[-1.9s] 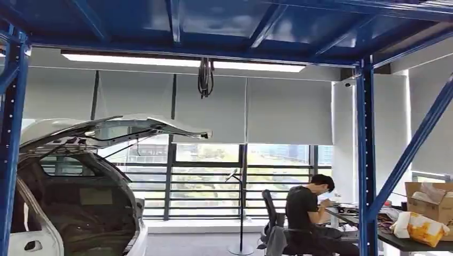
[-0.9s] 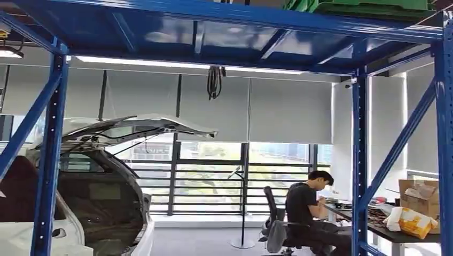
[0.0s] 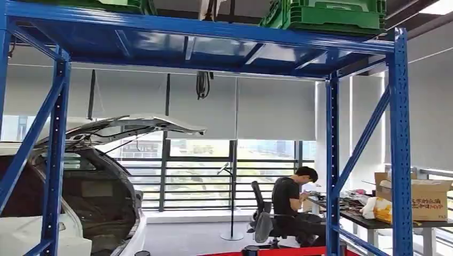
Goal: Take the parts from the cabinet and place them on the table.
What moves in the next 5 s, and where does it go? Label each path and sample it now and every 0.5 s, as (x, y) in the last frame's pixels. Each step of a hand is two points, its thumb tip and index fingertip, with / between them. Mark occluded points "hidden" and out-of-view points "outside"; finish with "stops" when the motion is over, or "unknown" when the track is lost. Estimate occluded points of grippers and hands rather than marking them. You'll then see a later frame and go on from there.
left hand: outside outside outside outside outside outside outside outside (450, 140)/(452, 139) (416, 138)/(420, 138) (359, 134)/(366, 137)

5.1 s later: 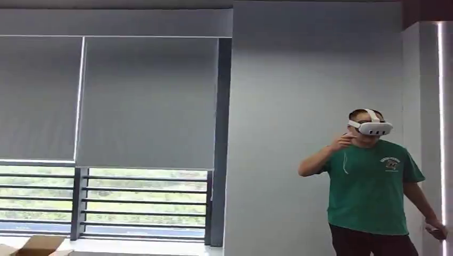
left hand: (348, 134)/(355, 136) (308, 136)/(316, 139) (259, 136)/(266, 139) (222, 133)/(229, 136) (178, 132)/(186, 135) (129, 129)/(138, 132) (81, 126)/(90, 129) (33, 124)/(44, 128) outside outside outside
right hand: (433, 229)/(442, 238) (383, 225)/(389, 234) (328, 217)/(333, 226) (289, 212)/(293, 220) (246, 212)/(250, 219) (201, 210)/(205, 217) (156, 209)/(160, 216) (116, 213)/(120, 220) (69, 221)/(73, 229) outside outside

